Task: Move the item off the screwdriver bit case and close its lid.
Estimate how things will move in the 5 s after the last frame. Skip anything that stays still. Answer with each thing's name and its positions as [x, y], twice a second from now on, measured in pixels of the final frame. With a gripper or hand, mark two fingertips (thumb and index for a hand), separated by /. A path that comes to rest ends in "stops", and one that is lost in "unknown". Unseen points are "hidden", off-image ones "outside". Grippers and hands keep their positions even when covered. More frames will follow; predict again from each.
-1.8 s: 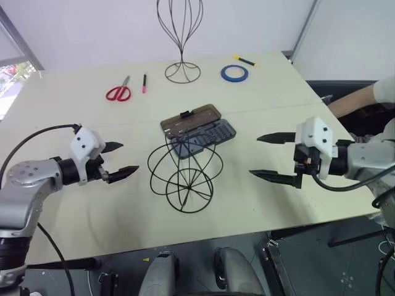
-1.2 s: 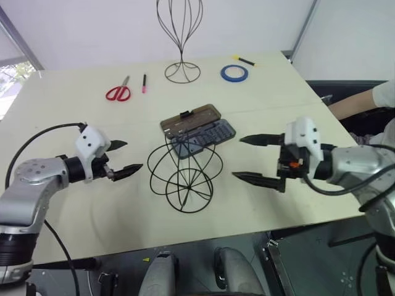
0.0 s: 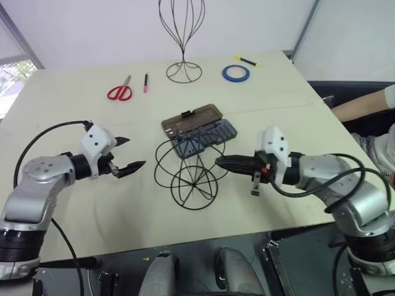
black wire hat stand: [192, 169] [238, 99] [290, 81] [305, 88] [310, 93] [307, 92] [310, 93] [310, 93] [308, 92] [307, 92] [303, 91]
screwdriver bit case: [197, 131] [197, 131] [197, 131] [197, 131] [197, 131] [194, 131] [196, 131] [197, 132] [198, 134] [198, 136] [180, 158]
left gripper: [130, 139]/[146, 161] [134, 140]/[150, 161] [136, 141]/[151, 162] [138, 142]/[153, 164] [138, 143]/[154, 164] [129, 131]/[147, 149] [142, 118]/[159, 131] [151, 118]/[165, 128] [158, 121]/[167, 129] [164, 124]/[169, 129] [151, 139]/[153, 145]
right gripper: [215, 160]/[215, 162] [266, 76]/[265, 79] [302, 74]/[301, 77] [313, 90]/[311, 93] [324, 97]/[311, 102] [311, 126]/[286, 132] [280, 116]/[253, 120] [272, 112]/[245, 114] [271, 112]/[243, 114] [270, 112]/[241, 113] [268, 113]/[240, 115]

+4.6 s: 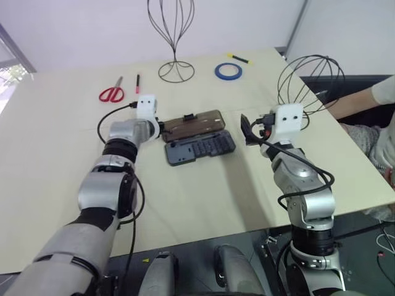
screwdriver bit case: [197, 138] [176, 164] [173, 176] [175, 183] stops
left gripper: [165, 125]/[170, 131] [147, 143]/[149, 148] [141, 154]/[143, 165] [144, 159]/[146, 177] [143, 160]/[145, 180] [141, 164]/[149, 185] [137, 163]/[154, 170] [141, 154]/[158, 168] [151, 177]/[159, 195] [160, 201]/[160, 204] [160, 204]/[160, 207]
right gripper: [270, 112]/[241, 113] [267, 113]/[239, 115] [262, 115]/[234, 116] [258, 116]/[229, 118] [259, 117]/[230, 120] [257, 117]/[228, 120] [257, 116]/[229, 120] [220, 114]/[209, 138] [198, 134]/[195, 158] [196, 137]/[194, 160] [196, 142]/[193, 162]
human hand on the left: outside outside outside [363, 147]/[358, 146] [364, 146]/[359, 147] [368, 146]/[360, 147] [375, 149]/[362, 148] stops
human hand on the right: [388, 171]/[391, 183] [380, 165]/[388, 183] [376, 164]/[383, 177] [375, 164]/[380, 173] stops

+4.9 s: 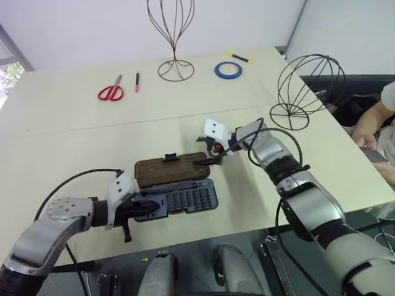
screwdriver bit case: [175, 186] [174, 184] [173, 180] [173, 176] [172, 178] [173, 178] [173, 178] [174, 176] [174, 174] stops
left gripper: [160, 205]/[160, 207] [159, 202]/[160, 205] [158, 193]/[159, 196] [160, 177]/[160, 179] [161, 176]/[161, 178] [159, 189]/[160, 191] [158, 195]/[159, 197] [158, 192]/[159, 195] [158, 189]/[158, 191] [153, 174]/[154, 176] [144, 131]/[144, 132]
right gripper: [196, 141]/[193, 163] [196, 147]/[194, 157] [196, 148]/[194, 156] [192, 147]/[192, 157] [192, 141]/[192, 146] [199, 137]/[196, 153] [204, 136]/[199, 157] [205, 141]/[202, 156] [204, 148]/[202, 152] [201, 143]/[202, 150] [196, 139]/[196, 144]

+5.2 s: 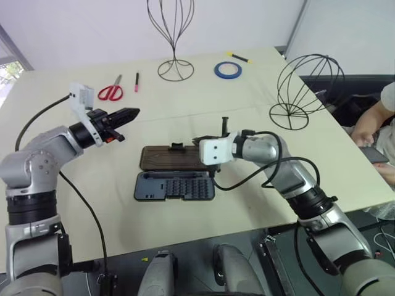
screwdriver bit case: [176, 173] [176, 173] [176, 173] [175, 172] [173, 172] [171, 171] [168, 173] [165, 177] stops
left gripper: [139, 109]/[140, 111] [151, 178]/[151, 179] [154, 179]/[155, 181] [157, 180]/[158, 182] [158, 178]/[158, 180] [158, 176]/[159, 178] [159, 176]/[160, 178] [161, 176]/[161, 178] [151, 158]/[152, 160] [135, 143]/[136, 145] [132, 142]/[133, 144]
right gripper: [193, 139]/[193, 142] [204, 113]/[199, 130] [196, 120]/[191, 143] [193, 126]/[187, 151] [194, 134]/[190, 150] [194, 141]/[192, 149] [191, 145]/[190, 150] [181, 145]/[182, 149] [178, 141]/[178, 144] [176, 138]/[177, 140] [183, 128]/[182, 133]
human hand on the left: [371, 144]/[360, 146] [373, 147]/[362, 148] [373, 147]/[361, 147] [373, 147]/[360, 146] [372, 147]/[359, 146] [372, 146]/[358, 146] [368, 144]/[356, 144] [358, 142]/[352, 140] stops
human hand on the right: [375, 164]/[379, 171] [376, 165]/[381, 173] [376, 164]/[380, 172] [374, 163]/[379, 171] [373, 163]/[378, 171] [372, 162]/[377, 170] [369, 159]/[374, 168] [364, 152]/[369, 162] [365, 152]/[370, 162] stops

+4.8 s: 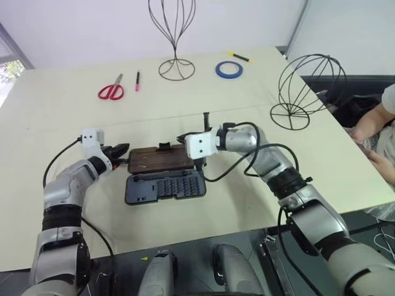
screwdriver bit case: [165, 174] [165, 174] [165, 174] [165, 174] [164, 168] [164, 163] [161, 165] [160, 167] stops
left gripper: [129, 143]/[130, 145] [136, 141]/[137, 142] [142, 168]/[143, 171] [145, 180]/[145, 182] [142, 194]/[142, 196] [142, 181]/[143, 183] [132, 142]/[133, 144] [114, 111]/[115, 113] [130, 132]/[131, 135] [138, 141]/[138, 144] [137, 147]/[138, 149]
right gripper: [177, 137]/[177, 139] [193, 115]/[190, 123] [196, 121]/[187, 145] [195, 131]/[189, 152] [194, 138]/[194, 150] [195, 142]/[196, 150] [192, 146]/[194, 153] [190, 147]/[192, 155] [190, 148]/[192, 155] [190, 141]/[191, 161] [233, 128]/[222, 148]
human hand on the left: [360, 142]/[355, 142] [359, 141]/[354, 141] [358, 141]/[354, 141] [363, 142]/[356, 142] [359, 143]/[351, 140] [355, 142]/[348, 137] [356, 143]/[349, 138] [356, 143]/[349, 137] [359, 145]/[353, 141] [373, 149]/[359, 145] [377, 150]/[360, 146]
human hand on the right: [363, 149]/[370, 162] [364, 150]/[370, 161] [367, 157]/[373, 166] [368, 158]/[374, 167] [368, 159]/[374, 168] [369, 160]/[374, 168] [370, 161]/[376, 169] [371, 162]/[376, 170] [372, 163]/[377, 171] [375, 164]/[380, 173] [376, 166]/[381, 174]

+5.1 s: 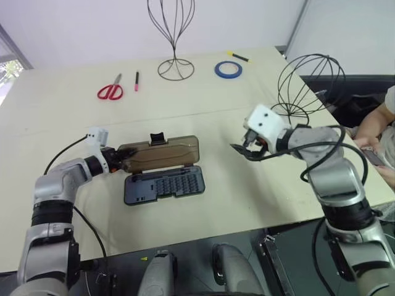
screwdriver bit case: [162, 170] [163, 175] [164, 179] [166, 183] [167, 186] stops
left gripper: [137, 148]/[138, 150] [137, 153]/[138, 156] [146, 148]/[147, 151] [154, 143]/[155, 145] [165, 145]/[165, 147] [173, 159]/[173, 161] [173, 164]/[173, 166] [173, 165]/[174, 167] [174, 165]/[175, 168] [165, 153]/[166, 155] [157, 144]/[158, 146]
right gripper: [244, 126]/[230, 144] [239, 137]/[225, 154] [225, 147]/[216, 159] [212, 158]/[208, 165] [193, 175]/[193, 177] [182, 206]/[182, 209] [174, 202]/[175, 204] [166, 199]/[167, 201] [163, 197]/[164, 199] [191, 195]/[192, 198] [214, 183]/[214, 185]
human hand on the left: [377, 150]/[360, 146] [375, 156]/[362, 149] [373, 152]/[363, 147] [372, 148]/[363, 144] [369, 145]/[362, 141] [360, 144]/[354, 138] [357, 142]/[352, 137] [354, 140]/[349, 135] stops
human hand on the right: [376, 166]/[381, 175] [378, 169]/[384, 178] [377, 167]/[383, 176] [376, 164]/[382, 175] [375, 163]/[381, 174] [375, 163]/[381, 174] [368, 155]/[374, 166] [361, 148]/[368, 158] [362, 150]/[369, 160] [360, 148]/[367, 158] [360, 147]/[367, 158]

